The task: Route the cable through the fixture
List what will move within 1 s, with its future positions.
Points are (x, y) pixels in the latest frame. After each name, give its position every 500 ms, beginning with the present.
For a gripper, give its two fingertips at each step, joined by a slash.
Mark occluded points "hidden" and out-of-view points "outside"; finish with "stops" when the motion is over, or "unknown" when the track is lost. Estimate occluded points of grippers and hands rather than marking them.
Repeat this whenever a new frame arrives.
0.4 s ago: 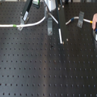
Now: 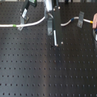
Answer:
white cable with colored tape: (46, 20) (46, 21) (46, 22)
robot gripper: (46, 18)/(47, 14) (45, 20)/(46, 16) (44, 22)/(45, 19)

